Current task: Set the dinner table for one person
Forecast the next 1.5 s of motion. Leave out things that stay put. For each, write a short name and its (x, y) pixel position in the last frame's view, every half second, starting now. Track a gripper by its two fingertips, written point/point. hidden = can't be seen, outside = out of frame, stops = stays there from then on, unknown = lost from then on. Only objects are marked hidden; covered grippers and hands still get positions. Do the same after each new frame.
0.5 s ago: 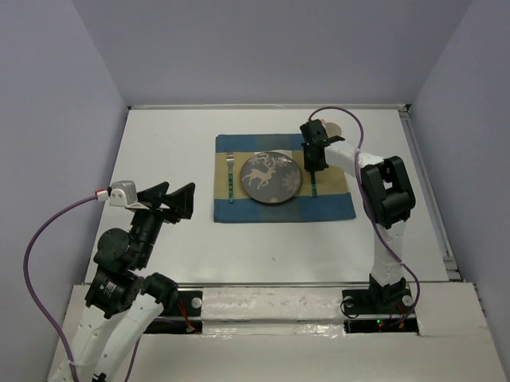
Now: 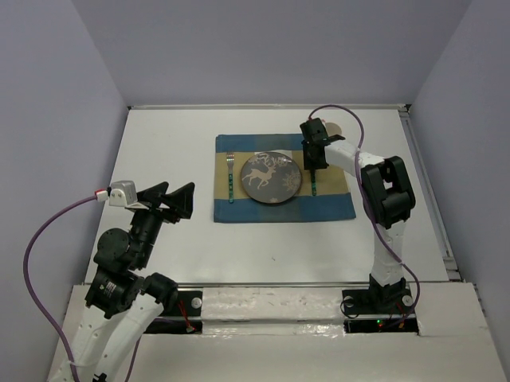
robot's right gripper: (311, 167)/(317, 167) (302, 165)/(312, 164) (312, 169)/(335, 161) (371, 173)/(395, 169)

